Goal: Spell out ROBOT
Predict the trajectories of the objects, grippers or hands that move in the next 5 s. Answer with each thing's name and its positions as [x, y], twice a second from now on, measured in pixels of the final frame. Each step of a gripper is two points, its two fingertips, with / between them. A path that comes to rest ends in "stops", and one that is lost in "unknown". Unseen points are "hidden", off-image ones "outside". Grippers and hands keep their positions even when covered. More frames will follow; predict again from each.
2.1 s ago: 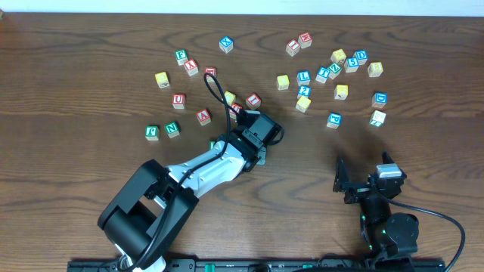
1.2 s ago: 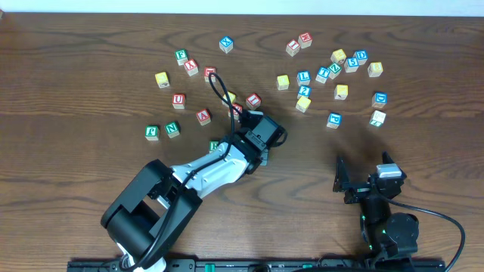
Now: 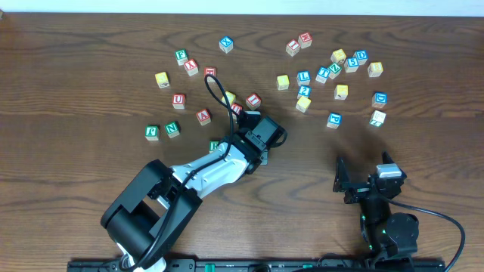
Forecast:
robot's left gripper: [243, 147]/[252, 148] [243, 147]/[252, 148] [243, 147]/[253, 148] [242, 150]/[256, 151] [242, 148]/[256, 149] [242, 138]/[257, 140] [236, 120]/[256, 124] [161, 103]/[187, 103] [138, 102]/[180, 100] stops
robot's right gripper: [340, 156]/[381, 152] [340, 156]/[381, 152] [340, 156]/[381, 152] [340, 156]/[381, 152] [340, 156]/[381, 152] [340, 156]/[381, 152] [340, 156]/[381, 152] [340, 156]/[381, 152] [339, 155]/[380, 150] [336, 133]/[382, 116] [307, 92]/[341, 83]

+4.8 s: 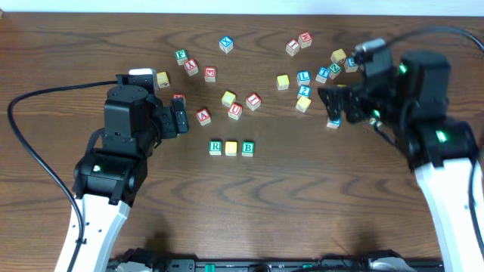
robot's right gripper: [319, 88]/[358, 74] [296, 87]/[330, 78] [282, 58]/[319, 53] [259, 68]/[293, 61] [260, 82]/[292, 76] [267, 79]/[296, 77] [271, 80]/[297, 79] [272, 80]/[296, 78] [271, 82]/[294, 79] [273, 82]/[291, 79] [275, 82]/[290, 79]

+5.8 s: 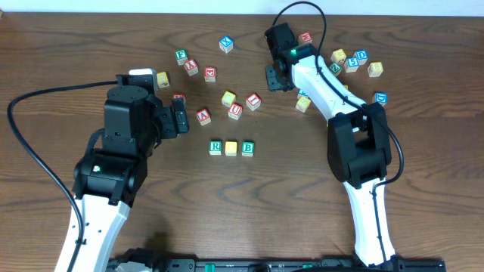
robot's right gripper: [277, 81]/[291, 79] [278, 84]/[292, 81] [282, 82]/[288, 81] [283, 84]/[289, 83] [287, 85]/[293, 84] [283, 95]/[290, 94] [279, 102]/[286, 101] [281, 141]/[287, 140] [270, 151]/[276, 151] stops

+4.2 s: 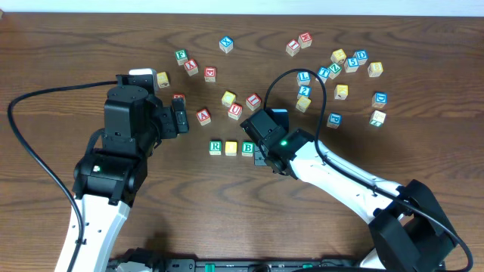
robot's right gripper: [269, 150]/[276, 149] [268, 152]/[275, 152] [266, 152]/[273, 152] [264, 152]/[271, 152] [261, 150]/[268, 150] [261, 150]/[267, 150] [260, 150]/[268, 150] [257, 151]/[269, 151] [257, 152]/[270, 152] [259, 153]/[272, 152] [286, 84]/[311, 90]

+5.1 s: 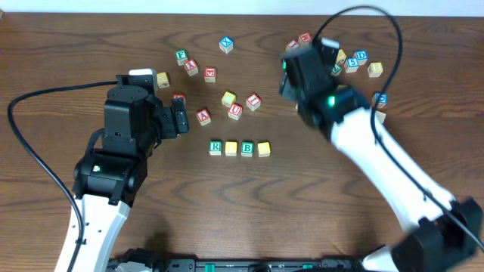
robot's right gripper: [291, 71]/[320, 80] [319, 56]/[341, 72] [312, 69]/[333, 83] [318, 60]/[339, 74] [319, 60]/[339, 73] [317, 65]/[337, 76] [318, 65]/[337, 75] [318, 66]/[336, 76] [317, 70]/[335, 80] [320, 71]/[332, 77] [315, 73]/[324, 77]

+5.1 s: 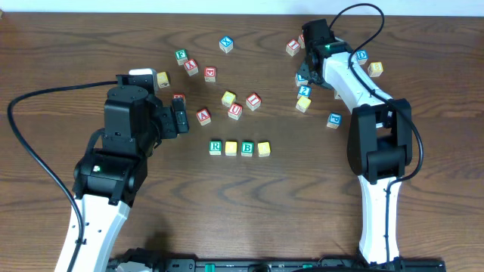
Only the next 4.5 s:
robot's right gripper: [315, 72]/[324, 77] [317, 68]/[326, 73] [316, 71]/[325, 76] [318, 68]/[324, 71] [320, 74]/[326, 76] [300, 90]/[308, 91] [292, 142]/[299, 144] [278, 148]/[285, 149] stops

